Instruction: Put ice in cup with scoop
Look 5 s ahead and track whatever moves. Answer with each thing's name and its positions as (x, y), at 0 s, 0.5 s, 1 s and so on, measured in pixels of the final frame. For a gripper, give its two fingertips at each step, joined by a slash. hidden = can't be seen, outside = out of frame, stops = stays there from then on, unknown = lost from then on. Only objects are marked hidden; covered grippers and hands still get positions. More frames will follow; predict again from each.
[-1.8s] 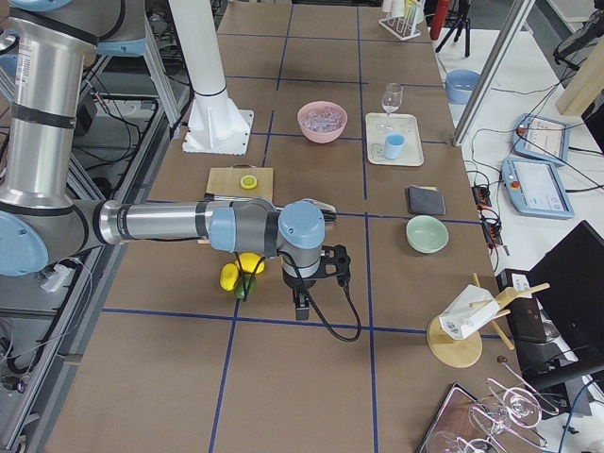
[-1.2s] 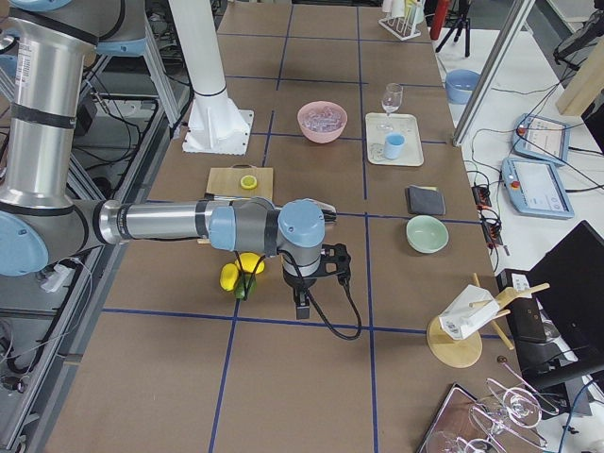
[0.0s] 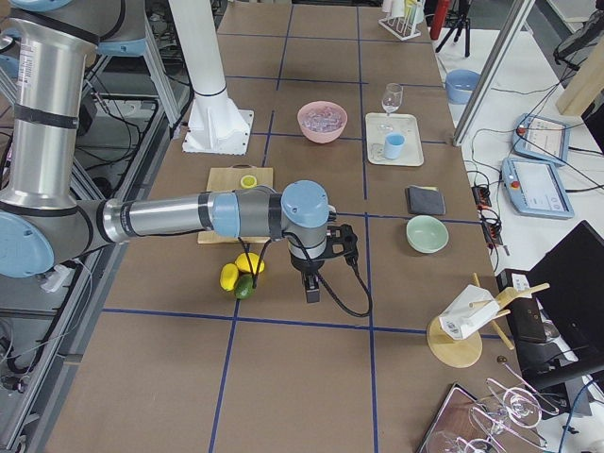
robot's left gripper: outside outside/(357, 2) (371, 4)/(358, 11) (364, 36)/(347, 40) (347, 73)/(329, 73) (335, 100)/(316, 99) (333, 111)/(314, 112) stops
robot's right gripper: (307, 264)/(312, 297) (307, 263)/(313, 296) (312, 260)/(318, 292) (314, 256)/(321, 288) (316, 244)/(326, 273) (318, 236)/(328, 265) (317, 215)/(326, 242) (320, 192)/(325, 216) (314, 184)/(317, 207) (305, 179)/(305, 202) (291, 188)/(289, 207)

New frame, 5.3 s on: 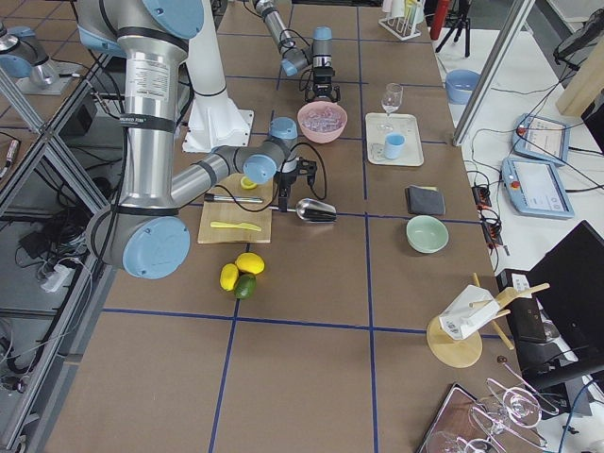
metal scoop: (312, 210) (312, 210) (312, 210) (313, 208) (314, 198) (313, 181) (311, 163) (307, 139) (304, 121) stops
robot's right gripper: (287, 193)/(285, 211) (285, 199)/(282, 216) (283, 202)/(281, 217) (282, 209)/(281, 214) (283, 203)/(284, 208) (287, 194)/(289, 198) (287, 169)/(290, 172) (285, 139)/(288, 142) (282, 126)/(286, 128) (285, 122)/(289, 124) (287, 117)/(291, 119)

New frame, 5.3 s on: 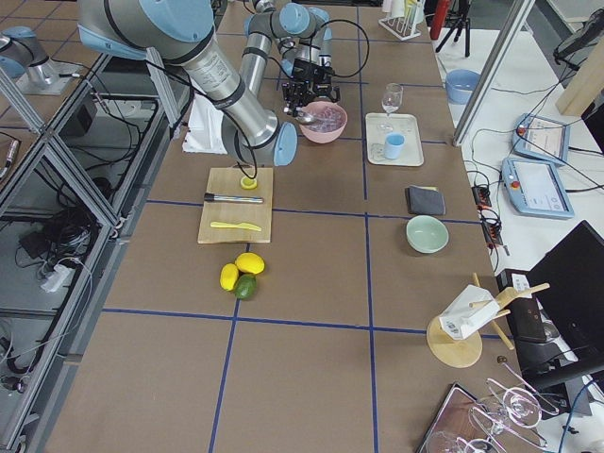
metal scoop: (304, 116) (306, 117) (309, 117) (313, 119) (317, 121) (318, 120) (325, 118) (340, 114) (355, 110) (367, 113) (377, 127)
robot's right gripper: (289, 116)/(293, 118) (292, 116)/(296, 117) (295, 118)/(299, 119) (298, 121)/(302, 123) (299, 129)/(303, 130) (301, 134)/(305, 136) (297, 128)/(301, 129) (304, 123)/(308, 125) (325, 122)/(329, 124) (347, 125)/(350, 127) (363, 140)/(367, 142)

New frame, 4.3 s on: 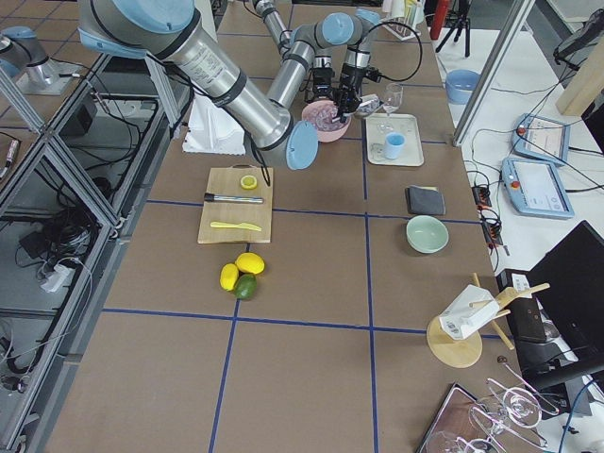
metal scoop: (363, 108) (373, 121) (382, 135) (386, 139) (384, 136) (384, 135) (384, 135) (383, 137) (375, 146) (352, 171) (329, 195)
robot's right gripper: (338, 121)/(342, 123) (357, 134)/(361, 136) (367, 147)/(372, 149) (369, 145)/(374, 146) (368, 140)/(373, 141) (368, 139)/(373, 141) (368, 139)/(373, 140) (367, 139)/(372, 140) (355, 150)/(359, 152) (320, 169)/(322, 172) (295, 203)/(296, 207)

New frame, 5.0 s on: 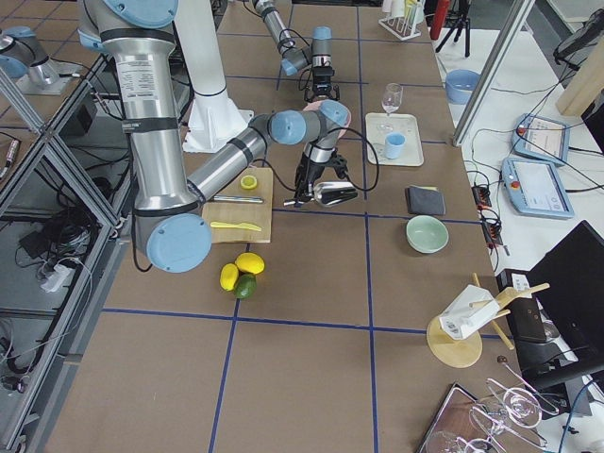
metal scoop: (329, 194) (320, 204) (314, 211) (315, 212) stops
robot's left gripper: (333, 112)/(313, 112) (332, 111)/(312, 111) (332, 111)/(312, 111) (332, 111)/(312, 111) (332, 111)/(312, 111) (332, 111)/(312, 111) (332, 111)/(312, 111) (332, 111)/(312, 111) (333, 109)/(313, 109) (335, 107)/(315, 108) (348, 95)/(329, 98)
robot's right gripper: (295, 202)/(297, 206) (285, 213)/(286, 218) (282, 214)/(282, 219) (285, 215)/(285, 219) (285, 217)/(285, 221) (285, 217)/(286, 222) (289, 209)/(289, 225) (305, 191)/(306, 210) (323, 179)/(327, 199) (328, 227)/(339, 252) (306, 279)/(316, 311)

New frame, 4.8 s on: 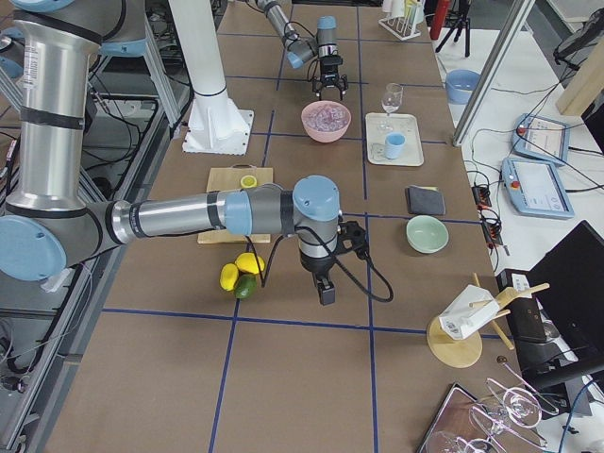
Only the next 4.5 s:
robot's left gripper: (342, 101)/(323, 103) (364, 77)/(347, 82) (379, 39)/(366, 46) outside/(373, 7) outside outside/(341, 1) stops
robot's right gripper: (313, 270)/(324, 300) (300, 286)/(309, 319) (298, 290)/(305, 323) stops

